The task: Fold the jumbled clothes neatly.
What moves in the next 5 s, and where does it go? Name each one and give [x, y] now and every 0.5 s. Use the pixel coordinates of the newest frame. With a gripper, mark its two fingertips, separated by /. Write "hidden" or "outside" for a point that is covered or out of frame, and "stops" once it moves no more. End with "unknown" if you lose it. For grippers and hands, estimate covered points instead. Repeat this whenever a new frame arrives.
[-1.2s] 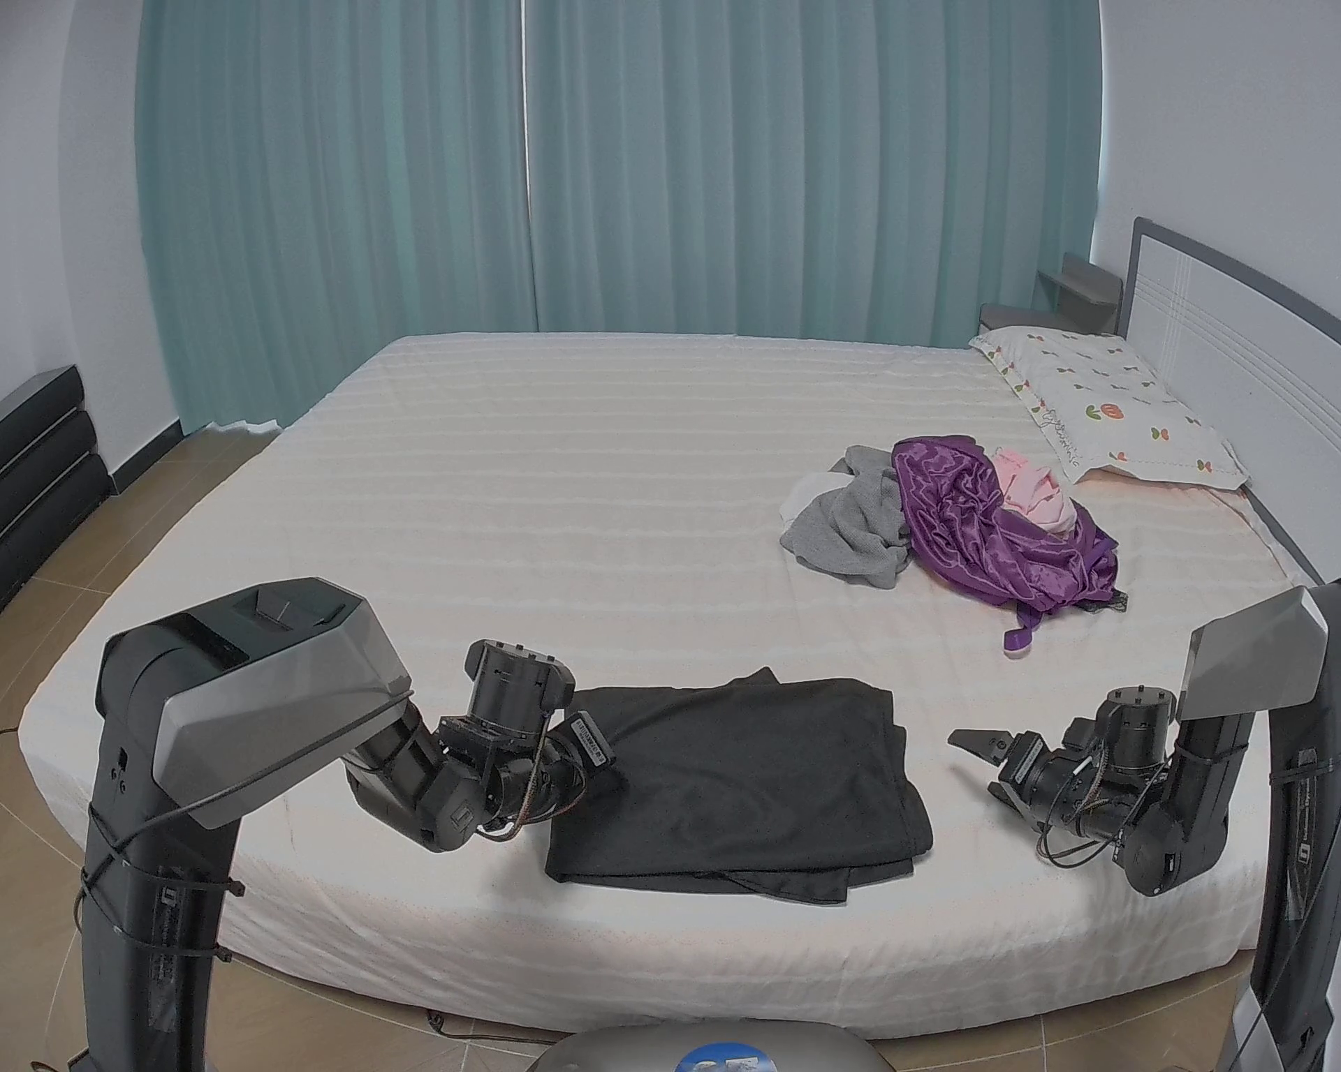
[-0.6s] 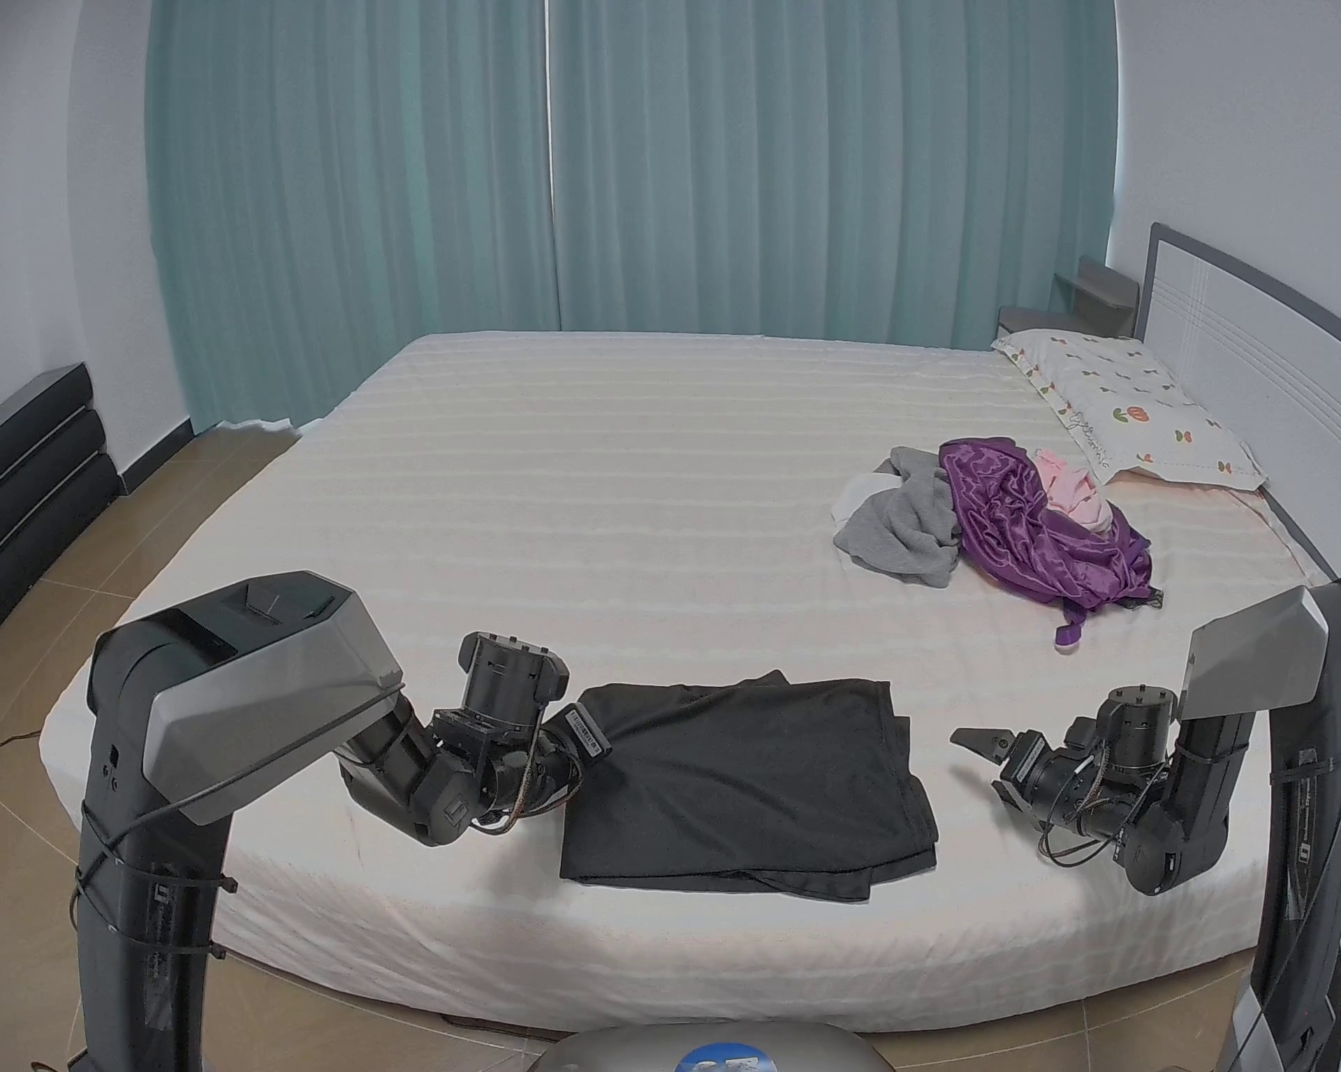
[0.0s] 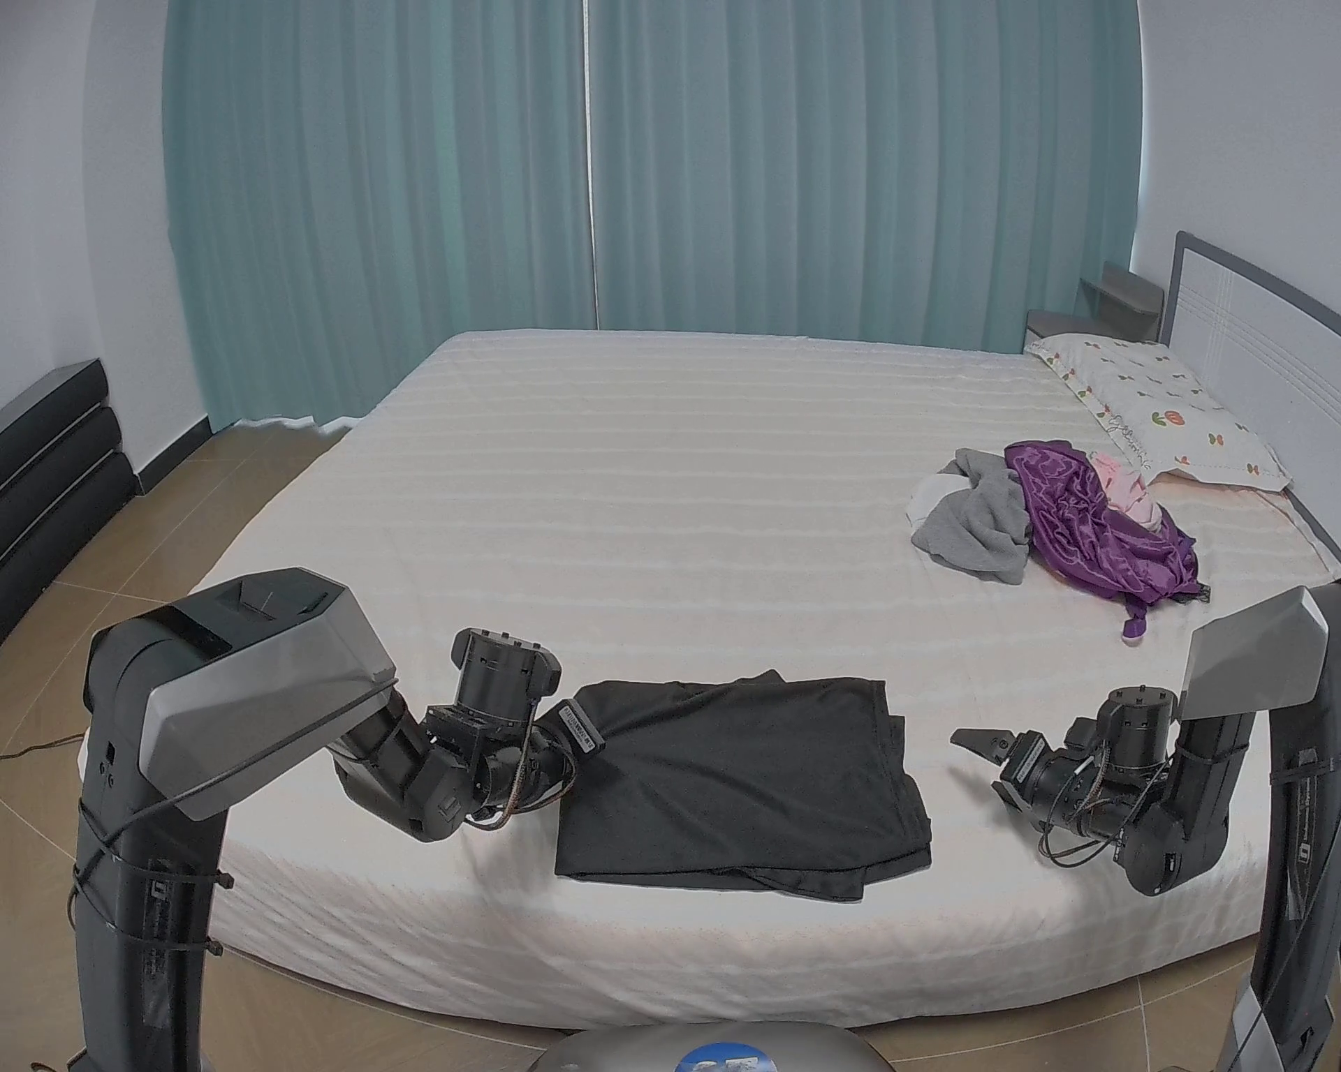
robot's left gripper: [572, 745]/[578, 740] [572, 745]/[577, 741] [570, 747]/[575, 742] [551, 761]/[584, 733] [510, 759]/[570, 690] [465, 694]/[520, 612] [342, 553]/[393, 440] [58, 548]/[86, 441] outside outside [39, 873]/[129, 919]
robot's right gripper: [953, 739]/[991, 789] [953, 739]/[991, 788] [953, 739]/[991, 789] [953, 739]/[991, 789] [958, 730]/[994, 782] [1022, 624]/[1052, 685] [1159, 533]/[1185, 591] [1280, 627]/[1301, 636] [1281, 871]/[1323, 803] [1296, 881]/outside [1254, 907]/[1328, 854]

